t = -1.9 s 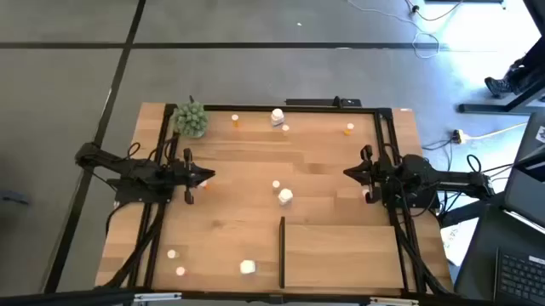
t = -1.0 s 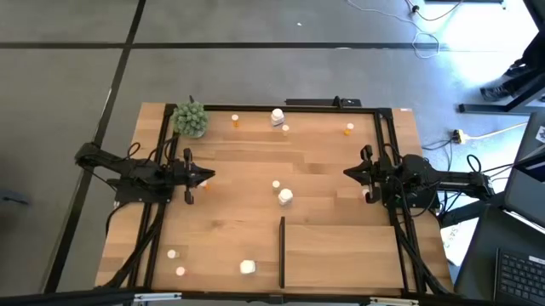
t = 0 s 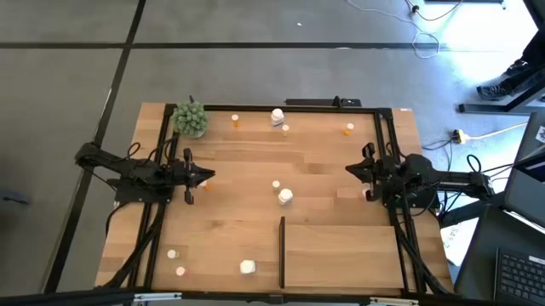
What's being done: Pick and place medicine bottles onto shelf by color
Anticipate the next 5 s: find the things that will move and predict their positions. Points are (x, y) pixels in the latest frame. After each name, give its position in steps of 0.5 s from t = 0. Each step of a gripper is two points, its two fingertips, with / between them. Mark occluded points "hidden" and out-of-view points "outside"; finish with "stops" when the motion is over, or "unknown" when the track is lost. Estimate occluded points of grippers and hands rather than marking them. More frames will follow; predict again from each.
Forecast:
robot's left gripper: (215, 173)/(215, 174) (215, 173)/(215, 174) (215, 173)/(215, 174) (209, 156)/(209, 157) (208, 143)/(208, 145) (214, 132)/(215, 134) (219, 134)/(220, 136) stops
robot's right gripper: (346, 168)/(346, 167) (350, 145)/(350, 144) (341, 136)/(341, 136) (337, 134)/(342, 131) (339, 127)/(351, 125) (340, 129)/(352, 128) (344, 126)/(356, 125) (344, 129)/(356, 126) (345, 129)/(355, 128) stops

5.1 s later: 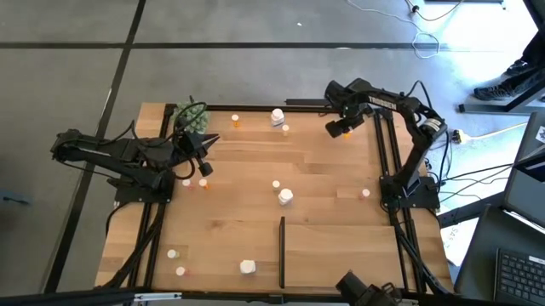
orange bottle with white cap: (348, 132) hidden hidden hidden hidden hidden hidden (389, 262) (383, 265) (381, 265) hidden
robot's left gripper: (220, 134)/(220, 136) (221, 137)/(222, 138) (225, 147)/(226, 149) (235, 152)/(236, 153) (263, 161)/(263, 163) (270, 159)/(270, 161) stops
robot's right gripper: (346, 133)/(352, 130) (335, 142)/(339, 137) (344, 175)/(348, 169) (363, 203)/(367, 197) (386, 225)/(390, 219) (384, 240)/(388, 235) (389, 260)/(391, 254) (389, 260)/(389, 253) (383, 263)/(382, 255) (386, 263)/(385, 256) (383, 244)/(383, 236)

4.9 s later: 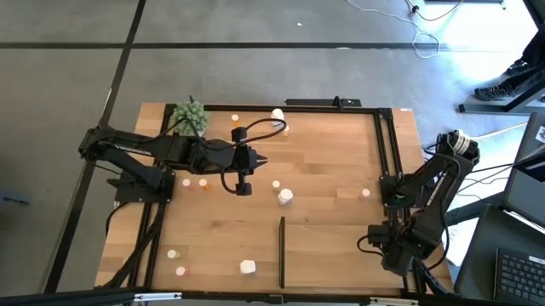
robot's left gripper: (268, 159)/(268, 161) (268, 159)/(268, 161) (266, 160)/(266, 162) (266, 160)/(266, 162) (266, 161)/(266, 162) (267, 187)/(266, 189) (267, 187)/(266, 189) (267, 187)/(266, 189) (267, 187)/(266, 189) (267, 187)/(266, 189) (265, 193)/(264, 195)
robot's right gripper: (384, 243)/(384, 236) (383, 251)/(383, 243) (385, 258)/(384, 250) (387, 279)/(386, 270) stops

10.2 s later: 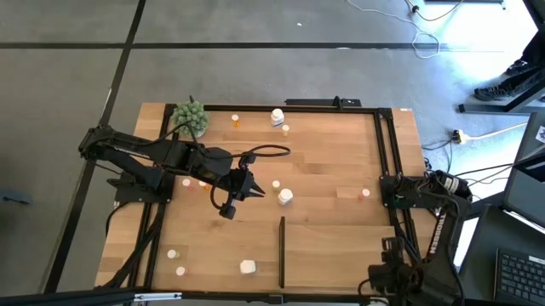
robot's left gripper: (265, 194)/(264, 196) (265, 194)/(264, 196) (265, 194)/(264, 196) (266, 193)/(265, 195) (262, 186)/(262, 188) (251, 169)/(252, 171) stops
robot's right gripper: (385, 274)/(384, 260) (373, 265)/(374, 254) (365, 247)/(367, 237) (347, 209)/(351, 200) (337, 190)/(339, 181) (320, 180)/(319, 170) (348, 179)/(349, 170) (362, 186)/(367, 180) (365, 190)/(372, 185) (363, 193)/(369, 187) (364, 195)/(374, 188)

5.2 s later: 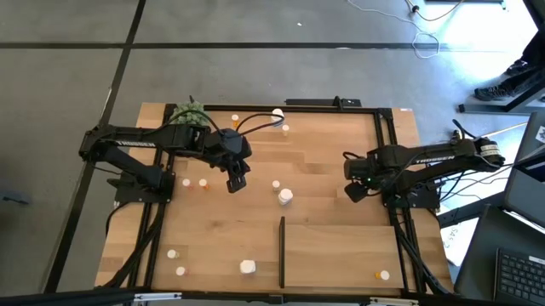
robot's left gripper: (250, 169)/(251, 170) (250, 169)/(251, 170) (250, 169)/(251, 170) (250, 169)/(251, 170) (250, 169)/(251, 170) (250, 169)/(251, 170) (250, 169)/(251, 170) (250, 169)/(251, 170) (250, 169)/(251, 171) (250, 175)/(250, 176) (255, 201)/(254, 203)
robot's right gripper: (359, 194)/(369, 188) (360, 196)/(371, 191) (360, 196)/(370, 191) (360, 197)/(367, 194) (359, 196)/(364, 194) (350, 197)/(354, 193) (349, 216)/(350, 209) (360, 246)/(359, 238) (360, 270)/(359, 261) (363, 276)/(363, 267) (362, 276)/(361, 268)

